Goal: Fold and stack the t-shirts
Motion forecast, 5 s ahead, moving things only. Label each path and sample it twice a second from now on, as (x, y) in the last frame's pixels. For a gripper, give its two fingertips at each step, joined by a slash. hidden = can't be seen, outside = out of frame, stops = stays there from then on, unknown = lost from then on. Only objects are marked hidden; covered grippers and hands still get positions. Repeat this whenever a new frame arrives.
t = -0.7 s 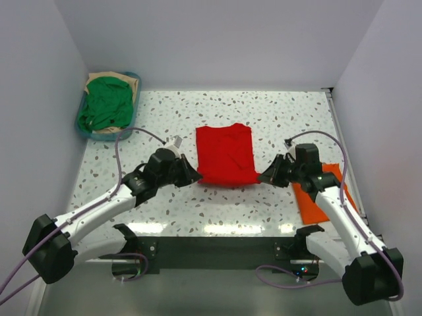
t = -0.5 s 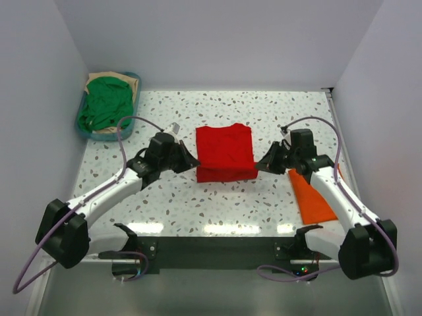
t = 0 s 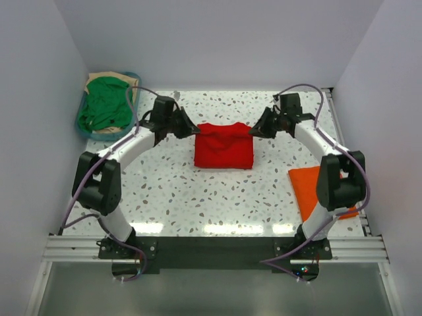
red t-shirt: (224, 145) (224, 138) (224, 136) (225, 137) (227, 151) (229, 163) stops
robot's left gripper: (199, 130)/(199, 130) (202, 116)/(204, 115) (189, 111)/(193, 108) (212, 142)/(212, 142) (211, 161)/(211, 161) (205, 171)/(205, 171) (204, 152)/(204, 152) (199, 145)/(199, 145) (211, 149)/(211, 149) (211, 175)/(211, 175) (210, 176)/(210, 176)
robot's right gripper: (250, 133)/(250, 133) (247, 123)/(248, 124) (252, 113)/(260, 121) (233, 144)/(239, 147) (238, 157)/(244, 161) (244, 173)/(251, 176) (240, 147)/(245, 149) (243, 139)/(247, 143) (248, 134)/(253, 139) (245, 172)/(250, 176) (255, 158)/(266, 163)

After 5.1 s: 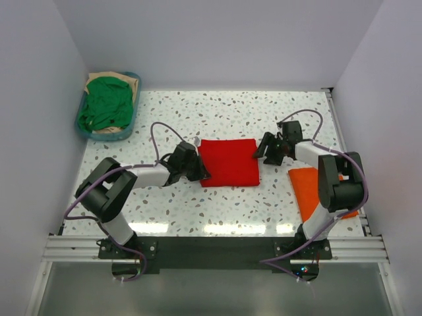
red t-shirt: (229, 163) (229, 162) (235, 161) (256, 153) (290, 148) (309, 152) (315, 159) (319, 166) (322, 174) (324, 188) (324, 188)
robot's left gripper: (210, 176)/(210, 176) (211, 175)/(211, 175) (211, 171)/(211, 171) (212, 157)/(212, 157) (213, 156)/(213, 156) (213, 155)/(213, 155) (213, 155)/(213, 155) (212, 157)/(212, 157) (215, 160)/(215, 160) (217, 164)/(217, 164) (211, 160)/(212, 160)
robot's right gripper: (253, 157)/(263, 162) (248, 161)/(254, 163) (260, 162)/(260, 162) (279, 147)/(279, 147) (313, 148)/(313, 148) (330, 144)/(330, 144) (335, 150)/(335, 150) (340, 153)/(340, 153) (344, 172)/(344, 172) (332, 170)/(351, 190) (279, 160)/(301, 171)

